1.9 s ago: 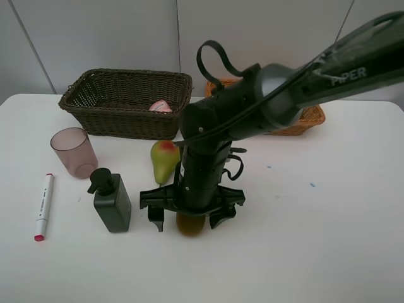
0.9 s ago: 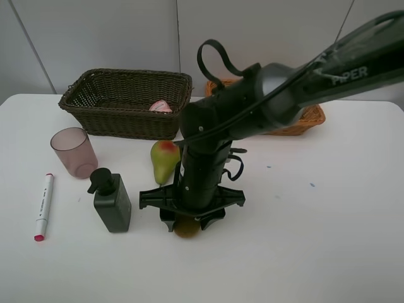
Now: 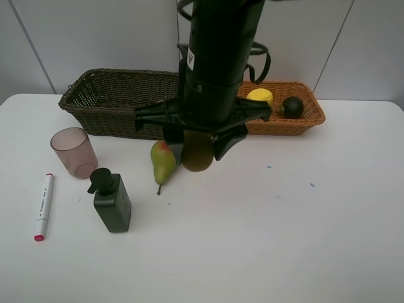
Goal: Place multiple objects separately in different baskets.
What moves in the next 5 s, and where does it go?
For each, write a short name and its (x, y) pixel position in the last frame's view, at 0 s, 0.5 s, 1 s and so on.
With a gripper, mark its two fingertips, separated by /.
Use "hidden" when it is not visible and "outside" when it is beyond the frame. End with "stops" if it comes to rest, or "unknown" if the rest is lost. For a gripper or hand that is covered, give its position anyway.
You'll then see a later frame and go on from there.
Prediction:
brown kiwi: (197, 150) (225, 96) (248, 68) (238, 76) (233, 89) (232, 96) (232, 101) (232, 104) stops
right gripper: (179, 165)/(217, 160) (207, 110)/(243, 108) (232, 77)/(263, 77) (226, 84)/(251, 84) (222, 97)/(245, 97) (222, 104)/(244, 104) (217, 104)/(248, 104) (212, 100)/(250, 99) (185, 105)/(229, 104) (155, 128)/(202, 124) (136, 161)/(184, 155)

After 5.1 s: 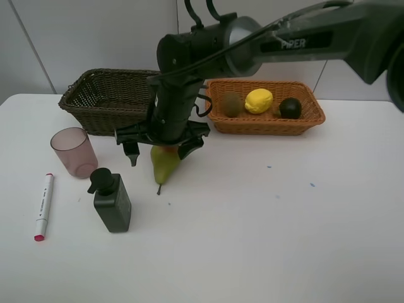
green-red pear: (166, 162) (164, 162) (162, 162) (164, 160) (165, 159) (167, 159) (171, 145) (187, 123) (221, 93) (254, 73) (278, 60)
right gripper: (133, 166)/(181, 160) (136, 170)/(182, 163) (140, 175)/(183, 167) (146, 168)/(188, 160) (146, 162)/(187, 155) (149, 160)/(184, 155) (153, 148)/(187, 142) (169, 127)/(204, 120) (202, 98)/(238, 90) (237, 75)/(270, 70) (262, 60)/(294, 58)

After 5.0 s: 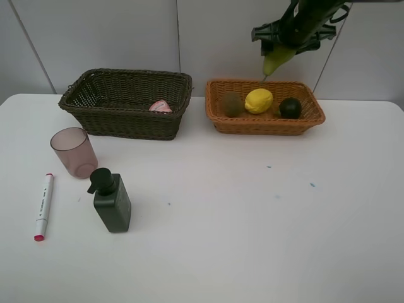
green-red pear: (279, 57) (271, 84) (269, 95) (275, 104) (267, 109) stops
right gripper: (263, 56)/(295, 55) (258, 84)/(285, 83) (253, 90)/(283, 89) (250, 90)/(285, 90) (248, 63)/(287, 64) (221, 35)/(268, 34) (223, 39)/(277, 30) outside (317, 44)/(403, 32) outside outside

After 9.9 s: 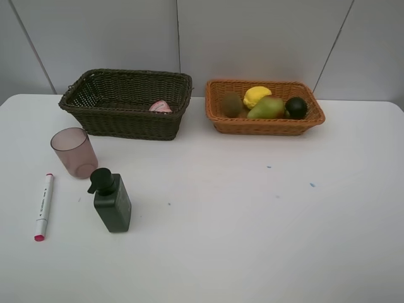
translucent pink cup: (74, 152) (74, 152) (74, 152) (74, 152) (74, 152) (75, 152) (77, 150) (77, 148) (63, 94) (59, 34) (88, 73)
left gripper: outside outside (0, 101)/(32, 98) (14, 116)/(48, 114) (31, 134)/(67, 133) (46, 146)/(76, 145) (59, 150)/(72, 150) (64, 151)/(68, 151) (48, 98)/(53, 97) (42, 37)/(47, 36) (75, 76)/(79, 76)

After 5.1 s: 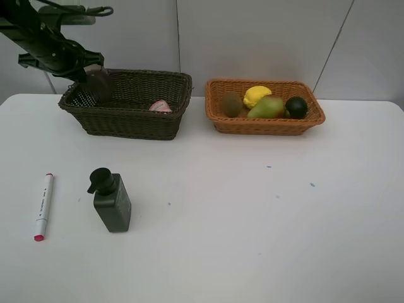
translucent pink cup: (95, 83) (98, 95) (96, 97) (94, 97) (94, 97) (94, 97) (94, 97) hidden hidden hidden hidden
left gripper: (83, 86)/(86, 85) (86, 99)/(90, 98) (85, 102)/(89, 101) (70, 97)/(104, 96) (63, 79)/(100, 78) (42, 68)/(85, 63) (57, 82)/(103, 79) (74, 121)/(125, 121) (72, 164)/(126, 163) (67, 192)/(121, 186) (72, 187)/(124, 183)

